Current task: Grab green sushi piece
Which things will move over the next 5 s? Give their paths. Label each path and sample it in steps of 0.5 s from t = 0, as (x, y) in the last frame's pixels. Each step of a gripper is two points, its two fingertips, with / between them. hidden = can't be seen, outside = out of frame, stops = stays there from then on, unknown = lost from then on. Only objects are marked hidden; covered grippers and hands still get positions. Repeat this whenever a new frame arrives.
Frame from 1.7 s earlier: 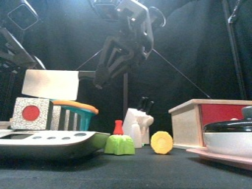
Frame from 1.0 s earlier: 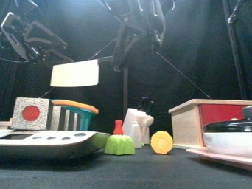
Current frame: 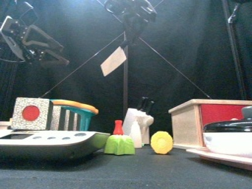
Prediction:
toy cleaver with black handle: (116, 59) (125, 70) (133, 82) (142, 93) (143, 95) (144, 96) (143, 98) (141, 99) (139, 100) (136, 103) (135, 103)
left gripper: (63, 49)/(69, 63) (62, 51)/(67, 66) (61, 54)/(66, 68) (60, 56)/(65, 71) (60, 57)/(65, 72) (59, 58)/(65, 72) (59, 58)/(64, 73) (59, 59)/(64, 73) stops
right gripper: (129, 43)/(133, 45) (136, 55)/(140, 56) (143, 66)/(148, 67) (150, 77)/(156, 78) (152, 79)/(156, 79) (152, 80)/(157, 81) (151, 81)/(156, 82) (148, 83)/(153, 84) (145, 84)/(150, 85) (141, 82)/(146, 84) (136, 82)/(141, 83)

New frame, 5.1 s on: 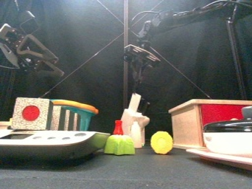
toy cleaver with black handle: (134, 103) (131, 111) (130, 113) stops
left gripper: (57, 60)/(63, 74) (57, 60)/(63, 75) (57, 61)/(63, 75) (56, 63)/(62, 77) (54, 61)/(61, 76) (51, 68)/(60, 84) (52, 68)/(61, 85) (56, 71)/(64, 89) (61, 89)/(68, 98) (66, 107)/(71, 107) (67, 110)/(72, 109)
right gripper: (135, 82)/(140, 83) (133, 86)/(141, 88) (137, 85)/(146, 87) (140, 83)/(149, 86) (137, 67)/(140, 75) (143, 55)/(141, 65) (148, 56)/(146, 66) (151, 59)/(150, 69) (151, 60)/(150, 70) (152, 61)/(150, 72) (151, 63)/(149, 73)

